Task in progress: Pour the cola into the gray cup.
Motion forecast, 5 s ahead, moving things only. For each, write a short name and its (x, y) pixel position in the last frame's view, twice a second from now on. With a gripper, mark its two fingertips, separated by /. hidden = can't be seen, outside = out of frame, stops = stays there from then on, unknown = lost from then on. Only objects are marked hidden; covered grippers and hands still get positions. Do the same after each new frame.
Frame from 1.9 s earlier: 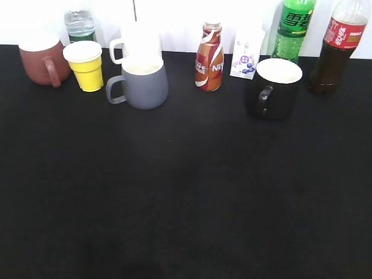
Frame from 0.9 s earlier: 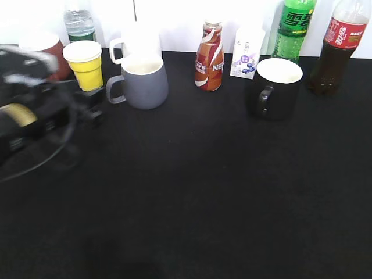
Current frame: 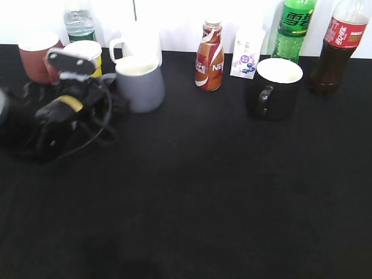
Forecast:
gray cup: (137, 84) (135, 93) (132, 101) (130, 109) (131, 111) (133, 113) (135, 115) (136, 113) (140, 113) (147, 114) (148, 112)
cola bottle with red label: (340, 43) (341, 43) (341, 43) (342, 43) (326, 32) (309, 20) (292, 8) (256, 17) (223, 28) stops
robot's left gripper: (110, 81)/(113, 82) (104, 85)/(107, 86) (110, 89)/(113, 90) (110, 89)/(113, 90) (110, 88)/(113, 89) (110, 88)/(113, 89) (118, 90)/(120, 92) (121, 99)/(124, 101) (120, 80)/(123, 82) (130, 83)/(133, 86) (131, 79)/(133, 82)
robot's right gripper: outside outside outside (340, 69)/(370, 70) (320, 57)/(346, 56) (312, 54)/(329, 51) outside (229, 29)/(238, 1) (227, 32)/(234, 4) (231, 20)/outside (232, 12)/outside

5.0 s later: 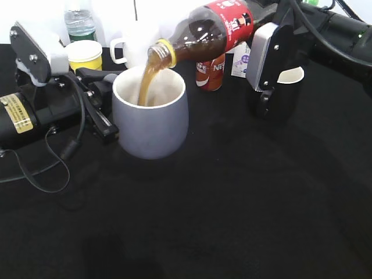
gray cup: (148, 112) (147, 113) (138, 99) (129, 85) (120, 71) (142, 73) (148, 77) (147, 78) (137, 84) stops
cola bottle with red label: (221, 28) (222, 27) (254, 20) (286, 12) (345, 20) (358, 26) (359, 26) (361, 26) (366, 26) stops
robot's left gripper: (131, 79)/(133, 82) (130, 80)/(133, 83) (128, 79)/(131, 82) (123, 74)/(126, 76) (85, 58)/(89, 59) (121, 68)/(124, 69) (121, 70)/(124, 71) (113, 72)/(125, 75) (94, 82)/(106, 84) (104, 77)/(117, 79) (79, 83)/(98, 86)
robot's right gripper: (232, 12)/outside (233, 9)/outside (231, 17)/outside outside outside outside outside outside outside outside outside

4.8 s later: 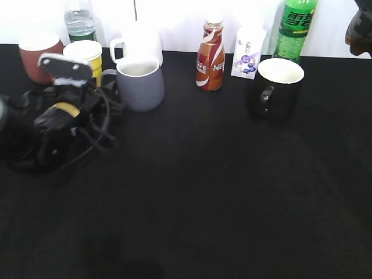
cola bottle with red label: (366, 26) (368, 32) (360, 35) (350, 40) (339, 48) stops
robot's left gripper: (96, 84)/(113, 86) (46, 61)/(67, 63) (41, 54)/(61, 57) (41, 56)/(61, 59) (41, 56)/(62, 59) (48, 71)/(68, 75) outside/(2, 162) outside stops
robot's right gripper: outside outside (368, 38)/outside (313, 59)/(330, 56) (318, 61)/(346, 58) (363, 85)/outside outside outside stops

